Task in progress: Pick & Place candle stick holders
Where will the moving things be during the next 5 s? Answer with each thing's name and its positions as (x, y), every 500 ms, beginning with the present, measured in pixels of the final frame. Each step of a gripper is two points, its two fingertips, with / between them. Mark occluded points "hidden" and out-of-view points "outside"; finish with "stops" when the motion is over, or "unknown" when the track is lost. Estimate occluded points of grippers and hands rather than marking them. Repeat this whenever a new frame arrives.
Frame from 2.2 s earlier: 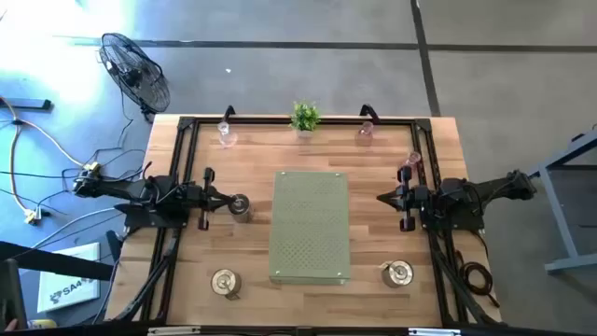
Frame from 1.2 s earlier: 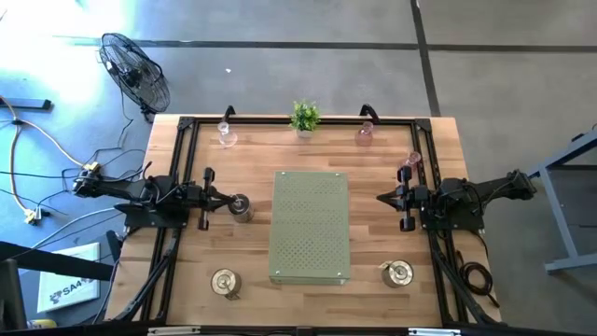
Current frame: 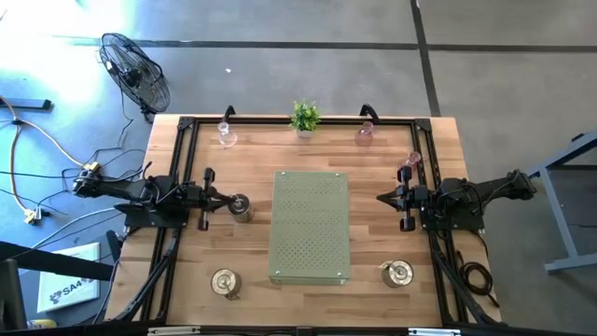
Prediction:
robot's left gripper: (236, 202)/(236, 202) (234, 210)/(234, 210) (235, 202)/(234, 205) (236, 193)/(234, 206) (236, 193)/(234, 206) (236, 193)/(234, 206) (236, 193)/(234, 206) (236, 188)/(235, 200) (233, 181)/(234, 193) stops
robot's right gripper: (376, 198)/(376, 197) (376, 198)/(376, 197) (376, 198)/(376, 198) (376, 197)/(376, 197) (379, 191)/(379, 191) (379, 182)/(380, 180) (383, 177)/(387, 166) (390, 158)/(396, 147) (391, 128)/(402, 119) (376, 117)/(387, 112) (366, 123)/(377, 119)

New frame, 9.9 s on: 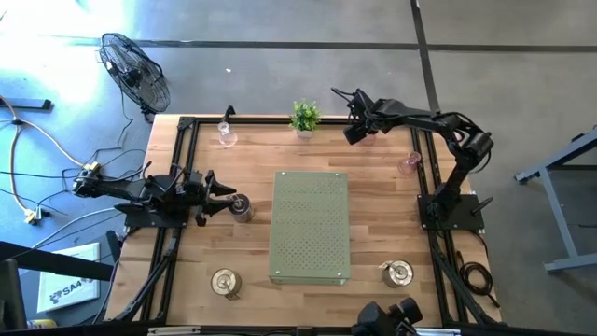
pink glass candlestick holder: (367, 134) (368, 134) (368, 134) (369, 133) (369, 128) (350, 143) (343, 177) (338, 217) (334, 256) hidden hidden
robot's right gripper: (361, 131)/(369, 127) (368, 130)/(369, 130) (369, 129)/(370, 128) (368, 128)/(369, 127) (376, 124)/(377, 123) (358, 141)/(359, 139) (338, 177)/(338, 176) (337, 223)/(337, 221) (340, 259)/(340, 258) (340, 249)/(340, 248) (335, 253)/(336, 249)

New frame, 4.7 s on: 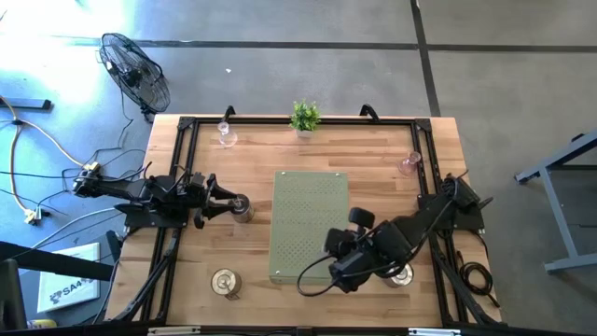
robot's left gripper: (236, 196)/(234, 207) (236, 196)/(234, 207) (236, 199)/(233, 209) (236, 199)/(233, 209) (236, 201)/(233, 211) (236, 201)/(233, 211) (236, 201)/(233, 211) (236, 201)/(232, 212) (235, 206)/(230, 218) (237, 200)/(229, 221) (237, 202)/(227, 224)
robot's right gripper: (338, 248)/(339, 246) (333, 259)/(333, 255) (331, 262)/(333, 255) (329, 263)/(332, 252) (329, 270)/(333, 254) (330, 267)/(333, 251) (323, 264)/(325, 246) (316, 263)/(316, 243) (335, 276)/(337, 255) stops

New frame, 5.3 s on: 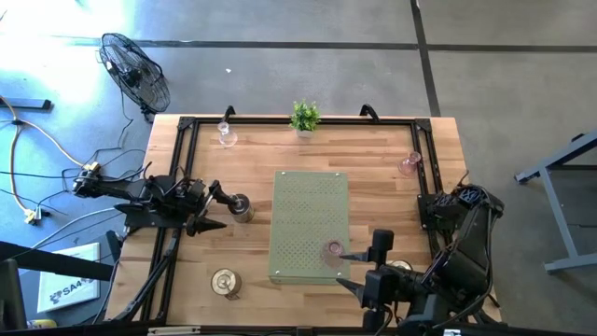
robot's left gripper: (236, 206)/(225, 226) (228, 228)/(207, 248) (223, 240)/(200, 258) (221, 243)/(196, 259) (225, 244)/(201, 260) (225, 257)/(201, 272) (224, 261)/(201, 277) (229, 265)/(207, 281) (233, 268)/(211, 285) (232, 272)/(209, 288) (234, 273)/(211, 289)
robot's right gripper: (337, 278)/(340, 258) (336, 278)/(339, 259) (330, 280)/(333, 260) (327, 285)/(330, 265) (323, 293)/(325, 273) stops

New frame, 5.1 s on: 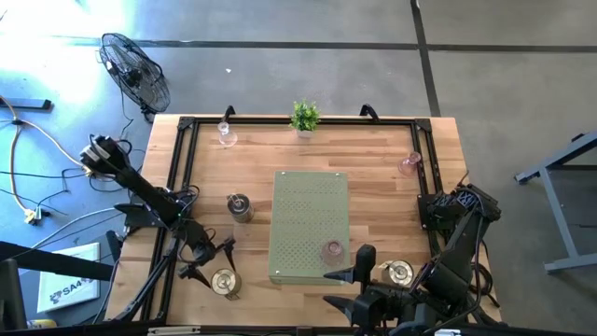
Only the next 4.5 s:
round metal candlestick holder with handle: (226, 283) (226, 283) (228, 283) (229, 282) (231, 281) (232, 280) (233, 278) (236, 275) stops
robot's left gripper: (235, 274)/(212, 289) (238, 277)/(215, 293) (242, 280)/(219, 296) (243, 279)/(221, 295) (244, 277)/(222, 295) (245, 276)/(224, 293) (246, 275)/(224, 293) (248, 272)/(229, 291) (251, 267)/(235, 286) (251, 268)/(235, 288)

